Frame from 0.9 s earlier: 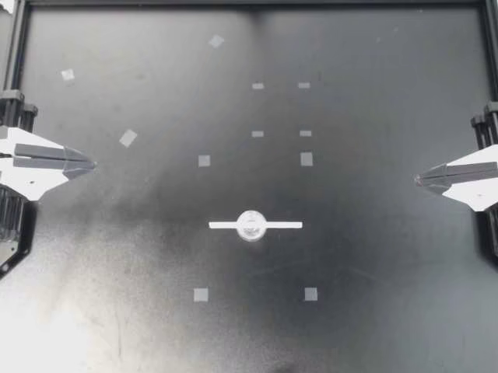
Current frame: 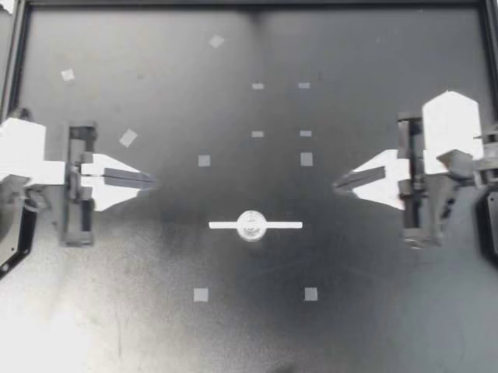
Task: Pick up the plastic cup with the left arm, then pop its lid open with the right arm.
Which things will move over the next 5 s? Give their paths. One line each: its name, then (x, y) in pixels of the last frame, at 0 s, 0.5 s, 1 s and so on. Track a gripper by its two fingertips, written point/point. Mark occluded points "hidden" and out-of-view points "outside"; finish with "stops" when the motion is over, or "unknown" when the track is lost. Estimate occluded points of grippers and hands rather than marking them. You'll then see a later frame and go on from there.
clear plastic cup: (251, 225) (251, 225) (251, 225) (251, 225) (251, 225) (253, 226) (254, 231) (253, 225) (252, 219) (253, 206) (253, 188)
clear round plastic lid: (251, 225) (251, 225) (251, 225) (251, 225) (251, 225) (254, 226) (262, 230) (261, 224) (260, 218) (258, 205) (256, 187)
robot's left gripper: (148, 182)/(148, 186) (195, 176)/(196, 217) (216, 192)/(215, 231) (230, 204)/(228, 242) (240, 209)/(238, 247) (243, 210)/(241, 248) (245, 211)/(244, 249) (248, 218)/(247, 242) (246, 221)/(245, 237) (225, 180)/(227, 198) (247, 176)/(249, 195)
robot's right gripper: (346, 184)/(346, 183) (295, 195)/(295, 195) (277, 205)/(277, 205) (269, 219)/(269, 219) (268, 222)/(268, 222) (270, 224)/(270, 224) (274, 226)/(274, 226) (274, 225)/(274, 225) (280, 225)/(280, 225) (301, 205)/(305, 195) (288, 175)/(289, 177)

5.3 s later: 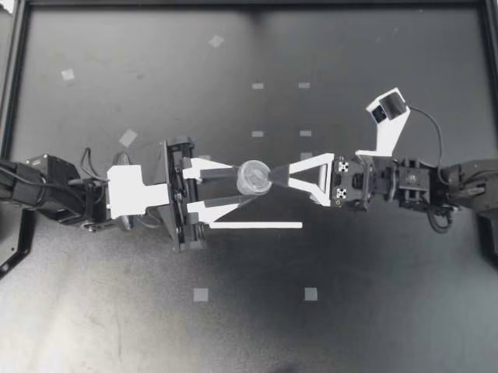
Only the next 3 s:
clear round plastic lid: (255, 176) (250, 199) (248, 226) (254, 270) stops
robot's right gripper: (279, 171)/(277, 173) (348, 149)/(314, 127) (305, 194)/(302, 140) (301, 197)/(299, 143) (300, 198)/(298, 145) stops

